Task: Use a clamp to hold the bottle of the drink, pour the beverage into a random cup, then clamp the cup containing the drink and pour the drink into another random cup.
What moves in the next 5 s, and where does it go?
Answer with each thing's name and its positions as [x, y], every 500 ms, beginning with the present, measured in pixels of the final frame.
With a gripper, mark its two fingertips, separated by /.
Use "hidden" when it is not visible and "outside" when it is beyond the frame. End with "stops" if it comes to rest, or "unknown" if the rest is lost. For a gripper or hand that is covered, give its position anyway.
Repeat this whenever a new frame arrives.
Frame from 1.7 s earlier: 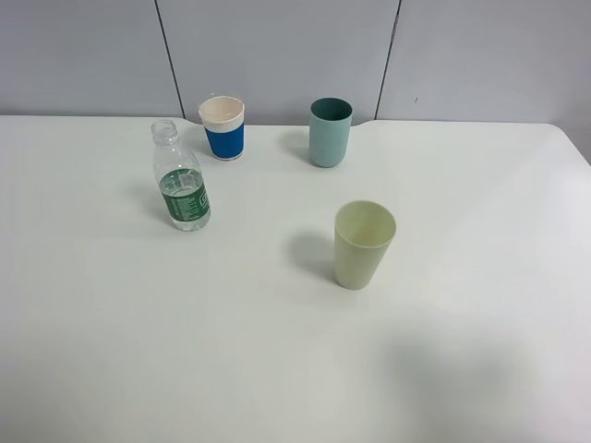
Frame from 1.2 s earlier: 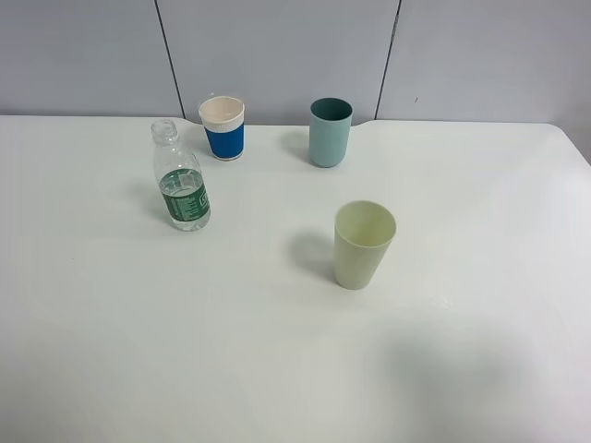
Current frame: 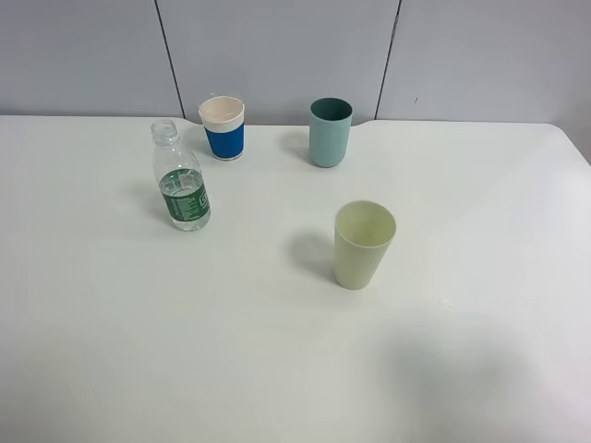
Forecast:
left gripper: outside outside outside outside outside [54, 286]/[2, 231] [108, 278]/[42, 237] [147, 265]/[78, 231] [169, 245]/[106, 210] [194, 229]/[136, 192] [205, 214]/[151, 187]

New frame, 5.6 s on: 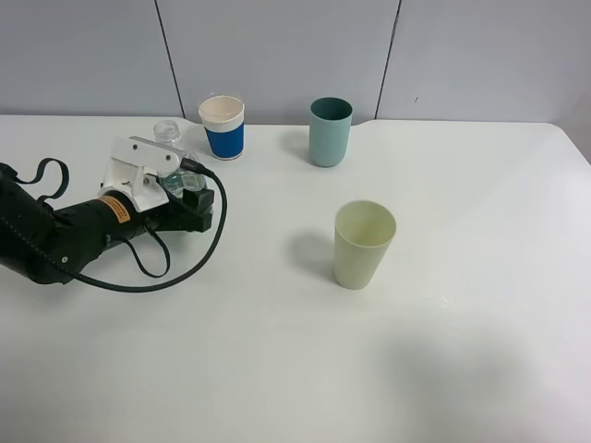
clear plastic bottle with green label: [182, 181] [178, 180] [173, 175] [191, 167] [226, 160] [263, 160] [292, 166] [286, 163] [282, 150] [284, 141] [286, 132]
left gripper: [212, 193]/[163, 183] [205, 190]/[159, 182] [199, 190]/[151, 176] [214, 191]/[163, 160] [243, 192]/[194, 138] [274, 202]/[245, 125] [290, 209]/[284, 129] [280, 205]/[284, 126] [269, 188]/[289, 113] [268, 176]/[294, 106] [267, 165]/[298, 98]

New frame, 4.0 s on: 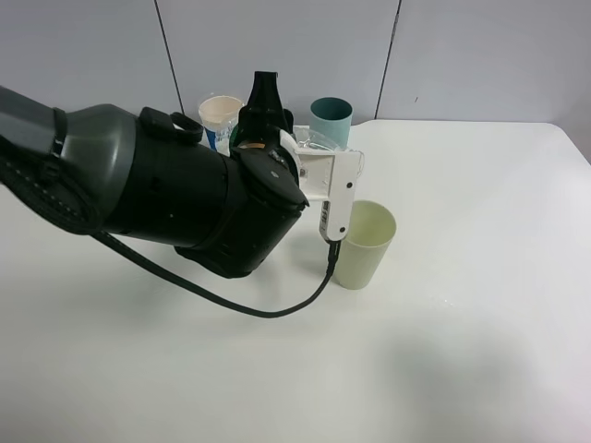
clear plastic bottle with green label: [282, 150] [284, 141] [286, 132] [288, 123] [290, 121] [295, 118] [301, 111] [308, 99] [320, 89] [332, 78] [298, 90]
left gripper: [269, 188]/[289, 113] [268, 176]/[294, 106] [267, 165]/[298, 98] [266, 153]/[303, 91] [265, 147]/[307, 92] [268, 141]/[313, 91] [270, 127]/[321, 87] [275, 111]/[330, 79] [285, 97]/[343, 67] [295, 83]/[356, 55] [275, 100]/[308, 70]

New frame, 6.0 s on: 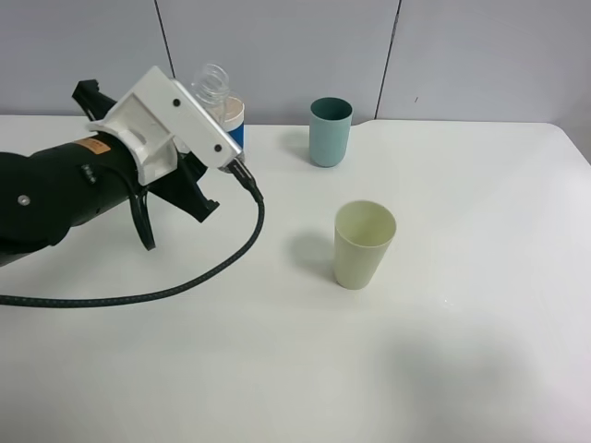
clear plastic bottle with green label: [177, 140] [137, 144] [107, 155] [122, 170] [137, 184] [151, 198] [157, 204] [152, 207] stops
left gripper: [203, 169]/[143, 131] [169, 165]/[113, 145] [140, 169]/[89, 158] [152, 184]/[103, 173] [165, 200]/[116, 188] [177, 215]/[129, 203] [183, 221]/[135, 207] [194, 223]/[124, 197] [185, 225]/[105, 192] [140, 197]/[59, 174] [48, 127]/[10, 114]

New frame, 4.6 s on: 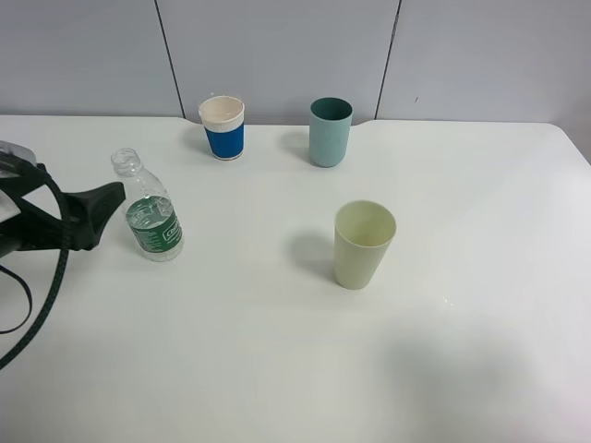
left gripper: [124, 186]/[42, 166] [22, 107]/[0, 97] outside outside outside outside outside outside outside outside outside

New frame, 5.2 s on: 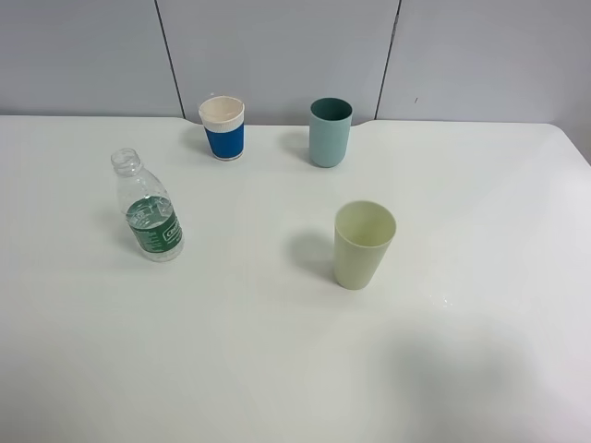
right gripper: outside outside [565, 116]/[589, 83] [444, 158]/[528, 110] [392, 190]/[465, 131] [368, 224]/[435, 169] [364, 235]/[433, 186] [367, 273]/[431, 225] [365, 298]/[425, 252] [351, 284]/[406, 237] [346, 274]/[399, 224]

